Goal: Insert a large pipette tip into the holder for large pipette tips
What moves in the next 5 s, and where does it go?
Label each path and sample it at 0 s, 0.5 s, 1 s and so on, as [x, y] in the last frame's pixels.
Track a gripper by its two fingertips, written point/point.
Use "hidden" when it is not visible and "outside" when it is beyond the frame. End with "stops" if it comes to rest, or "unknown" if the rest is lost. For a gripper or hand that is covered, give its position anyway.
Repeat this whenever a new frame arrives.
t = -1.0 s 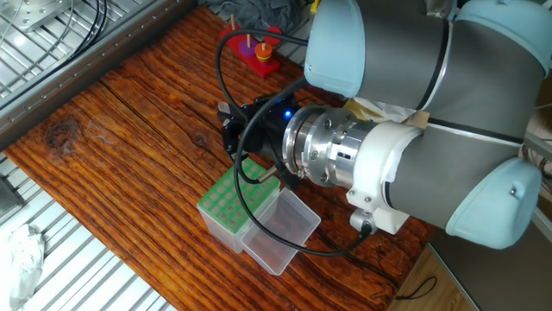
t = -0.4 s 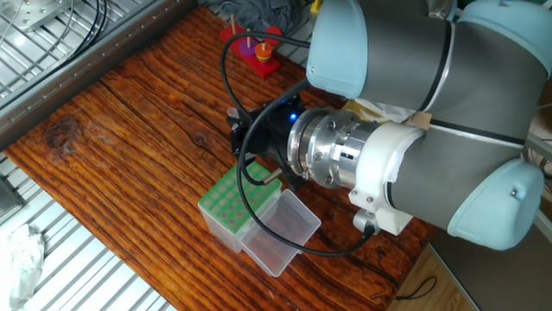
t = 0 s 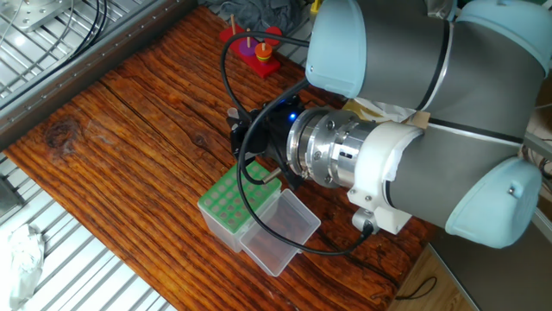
large clear pipette tip: [239, 136] [237, 140] [241, 148] [241, 154] [239, 158] [233, 162] [234, 174] [235, 179] stops
gripper: [233, 109]/[233, 109] [231, 112]/[231, 113] [235, 120]/[235, 121] [238, 129]/[237, 129] [236, 132]/[233, 135] [232, 136]/[224, 142] [236, 126]/[213, 146] [234, 127]/[211, 148] [248, 148]/[227, 162] [290, 192]/[270, 201] [320, 250]/[317, 251]

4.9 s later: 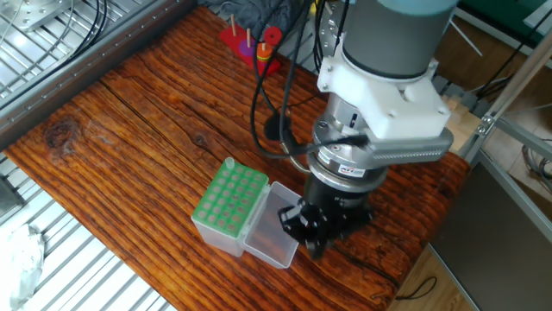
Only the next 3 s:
gripper: [318, 238]/[309, 240] [310, 255]/[309, 255] [303, 240]/[303, 240] [336, 249]/[336, 248] [351, 252]/[350, 251] [367, 253]/[367, 252] [349, 220]/[348, 220]

